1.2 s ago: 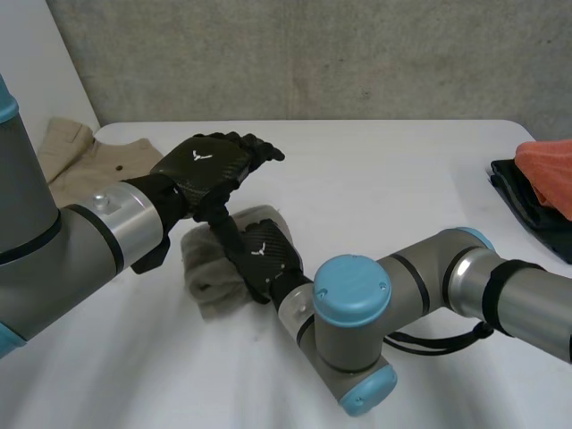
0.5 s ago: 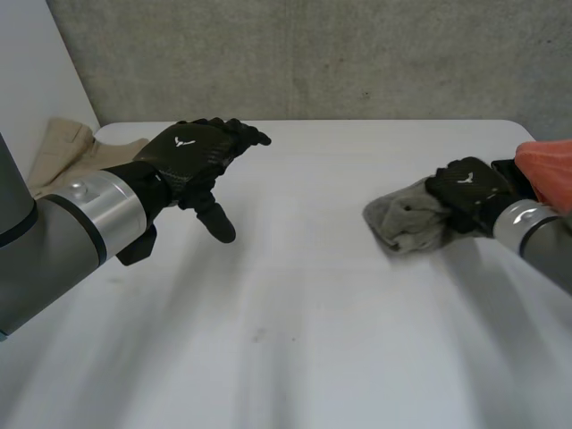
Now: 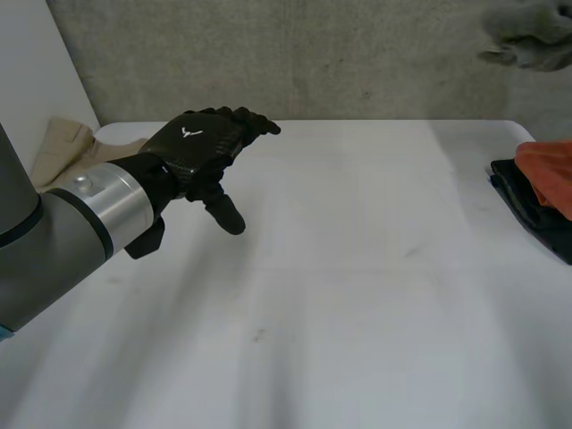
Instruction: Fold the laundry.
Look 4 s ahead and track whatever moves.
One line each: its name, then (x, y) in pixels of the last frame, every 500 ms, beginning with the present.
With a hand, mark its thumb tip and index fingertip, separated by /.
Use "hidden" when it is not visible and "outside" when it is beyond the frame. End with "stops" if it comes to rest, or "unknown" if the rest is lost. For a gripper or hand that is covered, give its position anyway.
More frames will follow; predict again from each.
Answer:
folded gray towel: (532, 38) (542, 152) (542, 166) stops
tan garment: (99, 181) (99, 181) (99, 181) (99, 181) (102, 180) (118, 181) (148, 204) (178, 228) (202, 247)
left black-gloved robot hand: (240, 231)/(279, 131) (250, 246)/(291, 147) (242, 222)/(277, 120) (197, 193)/(225, 94) (91, 220)/(121, 161) (117, 183)/(131, 141) (151, 206)/(166, 164) (185, 230)/(202, 187) (212, 248)/(230, 205)
right black-gloved robot hand: outside outside outside outside (406, 267)/(372, 188) (422, 261)/(395, 182) (416, 264)/(388, 184) (410, 267)/(382, 185) (405, 269)/(377, 187)

